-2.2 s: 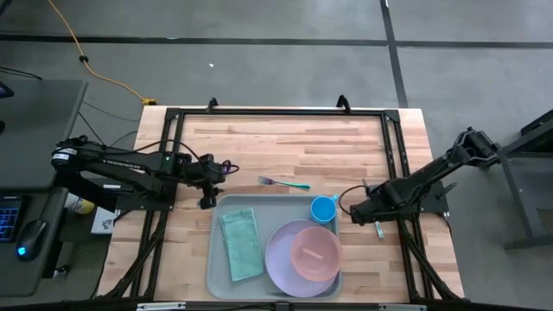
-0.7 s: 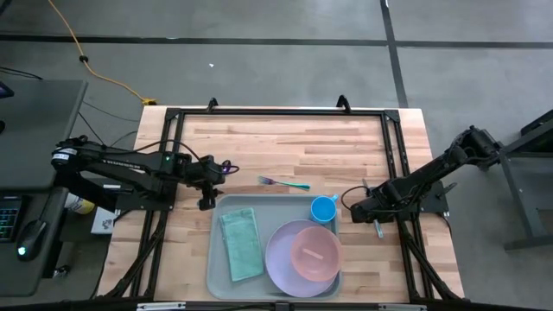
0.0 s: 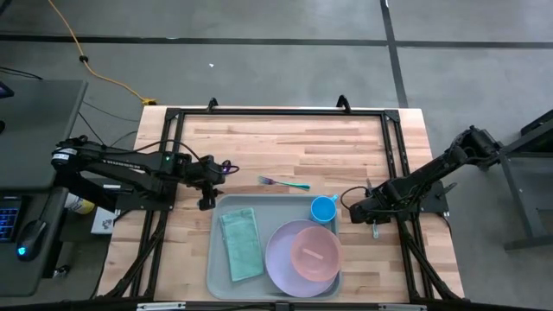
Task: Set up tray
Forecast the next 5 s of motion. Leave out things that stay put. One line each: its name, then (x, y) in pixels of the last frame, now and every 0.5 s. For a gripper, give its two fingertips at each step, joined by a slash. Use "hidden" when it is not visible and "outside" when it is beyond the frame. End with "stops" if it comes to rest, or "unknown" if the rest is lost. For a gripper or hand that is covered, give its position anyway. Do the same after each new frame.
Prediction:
knife with teal handle: (372, 208) (370, 209) (368, 206) (366, 202) (353, 177) (315, 191) (270, 216) (251, 227) (248, 229) stops
robot's left gripper: (223, 182)/(223, 193) (223, 182)/(223, 193) (224, 182)/(225, 193) (225, 184)/(225, 195) (227, 186)/(227, 197) (230, 186)/(230, 197) (232, 186)/(231, 197) (239, 179)/(238, 191) (245, 160)/(244, 174) (238, 127)/(240, 143) (215, 87)/(223, 104)
robot's right gripper: (367, 224)/(371, 224) (368, 224)/(368, 224) (366, 223)/(366, 223) (365, 217)/(365, 217) (359, 202)/(359, 202) (319, 190)/(319, 190) (259, 234)/(259, 234) (248, 251)/(248, 251) (248, 240)/(248, 240) (247, 247)/(247, 247) (249, 248)/(249, 248)

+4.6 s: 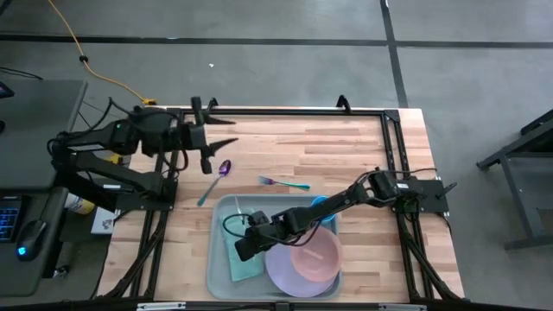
robot's left gripper: (236, 122)/(238, 138) (210, 81)/(219, 98) (201, 72)/(211, 89) (201, 73)/(212, 90) (203, 75)/(212, 92) (207, 84)/(215, 101) (208, 102)/(213, 118) (211, 136)/(213, 150) (232, 180)/(234, 190) (231, 211)/(233, 220) (227, 223)/(231, 232)
robot's right gripper: (248, 248)/(248, 248) (249, 251)/(249, 251) (251, 261)/(251, 261) (250, 260)/(251, 260) (246, 259)/(249, 257) (239, 246)/(240, 246) (259, 213)/(259, 213) (300, 172)/(300, 172) (345, 139)/(345, 139) (358, 142)/(358, 142) (355, 147)/(355, 147)

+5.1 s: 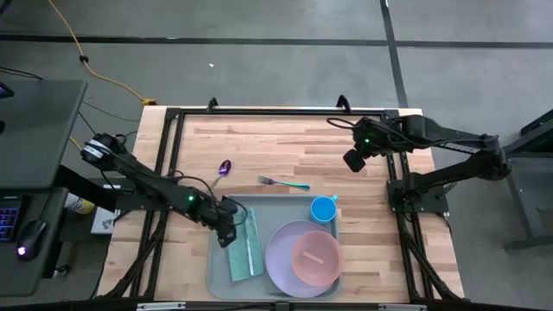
robot's left gripper: (229, 223)/(234, 232) (229, 220)/(235, 229) (231, 217)/(235, 227) (238, 216)/(240, 227) (245, 218)/(248, 228) (248, 220)/(249, 225) (251, 221)/(251, 221) (252, 220)/(252, 220) (249, 225)/(249, 225) (247, 225)/(247, 225) (257, 194)/(259, 201)
robot's right gripper: (354, 147)/(354, 147) (353, 146)/(353, 146) (353, 146)/(353, 146) (353, 146)/(353, 146) (353, 146)/(353, 146) (353, 146)/(353, 146) (353, 145)/(353, 145) (352, 145)/(352, 145) (352, 145)/(352, 145) (352, 145)/(352, 145) (330, 150)/(330, 150)

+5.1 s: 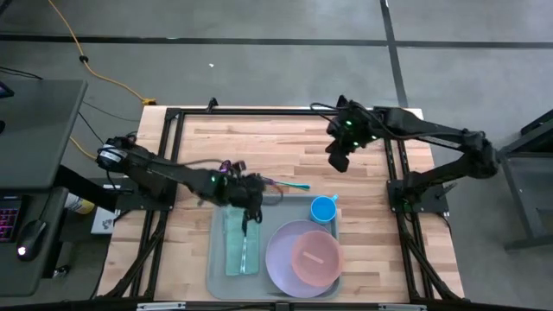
robot's left gripper: (258, 184)/(260, 191) (228, 157)/(232, 163) (229, 158)/(232, 165) (222, 159)/(224, 166) (206, 153)/(208, 160) (200, 152)/(202, 159) stops
robot's right gripper: (325, 151)/(325, 151) (307, 152)/(307, 152) (293, 171)/(293, 171) (278, 179)/(278, 173) (276, 181)/(278, 171) (277, 191)/(278, 182) (277, 192)/(278, 186) (277, 199)/(278, 196) (277, 197)/(277, 197) (279, 182)/(279, 182) (278, 176)/(278, 176)

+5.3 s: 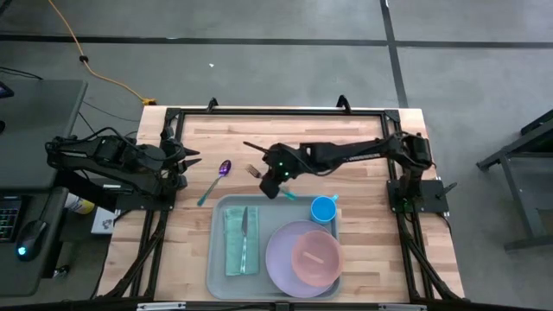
iridescent fork: (270, 182) (259, 203) (250, 223) (241, 234) (245, 236) (250, 238) stops
robot's right gripper: (263, 178)/(263, 178) (252, 195)/(252, 195) (246, 212)/(246, 212) (236, 224)/(236, 224) (245, 222)/(245, 222) (249, 228)/(249, 228) (250, 229)/(250, 229) (251, 228)/(251, 228) (249, 230)/(249, 230) stops

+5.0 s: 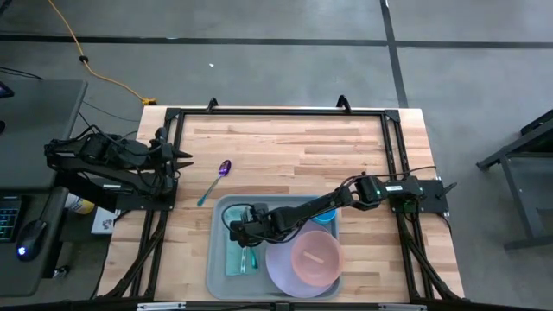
robot's left gripper: (193, 156)/(194, 163) (193, 156)/(194, 164) (193, 157)/(194, 164) (193, 157)/(194, 164) (193, 157)/(194, 164) (193, 157)/(194, 164) (193, 157)/(194, 164) (192, 150)/(193, 157) (191, 147)/(193, 154) (196, 151)/(199, 156) (203, 175)/(206, 179)
robot's right gripper: (246, 232)/(246, 232) (249, 232)/(249, 232) (250, 232)/(251, 232) (248, 231)/(252, 231) (246, 231)/(250, 231) (251, 226)/(255, 226) (247, 193)/(251, 193) (270, 157)/(270, 156) (333, 126)/(333, 126) (362, 132)/(362, 132) (361, 139)/(361, 139)

